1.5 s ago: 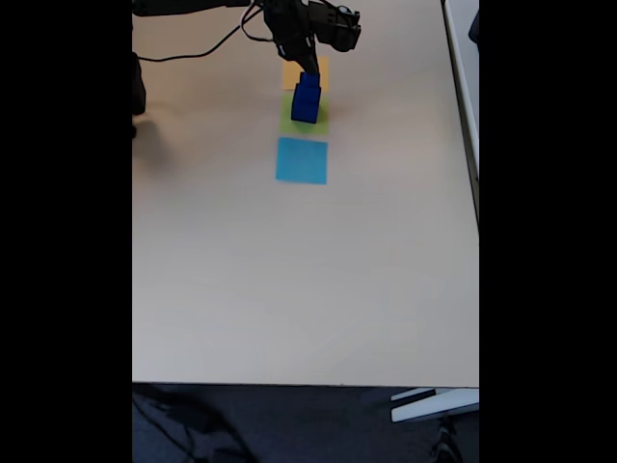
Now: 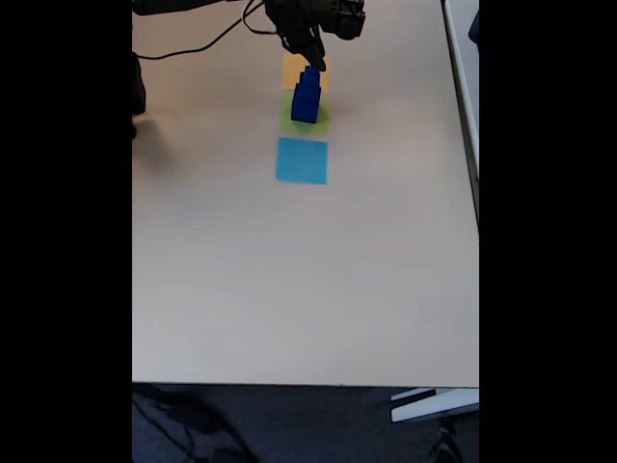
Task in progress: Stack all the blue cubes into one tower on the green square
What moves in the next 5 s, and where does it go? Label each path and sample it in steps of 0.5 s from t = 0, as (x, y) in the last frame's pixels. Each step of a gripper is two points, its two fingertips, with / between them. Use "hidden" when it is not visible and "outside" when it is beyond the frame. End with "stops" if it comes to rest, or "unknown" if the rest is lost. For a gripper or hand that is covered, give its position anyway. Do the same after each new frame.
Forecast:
gripper: (326, 59)/(327, 68) (334, 61)/(334, 71) (331, 67)/(331, 69) (330, 69)/(330, 69) (316, 36)/(316, 36) (308, 38)/(308, 38) (308, 40)/(308, 40) (310, 42)/(310, 42) (310, 43)/(310, 43) (312, 46)/(312, 46) (297, 21)/(297, 21)

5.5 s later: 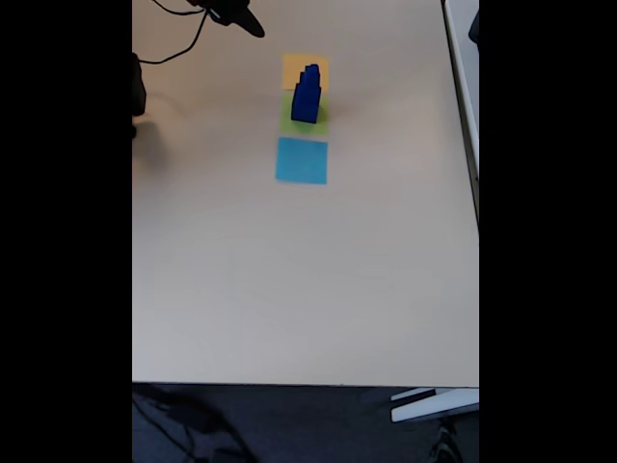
gripper: (265, 36)/(265, 36) (260, 74)/(260, 74) (256, 87)/(256, 87) (247, 96)/(247, 96) (230, 108)/(230, 108) (220, 116)/(220, 116) stops

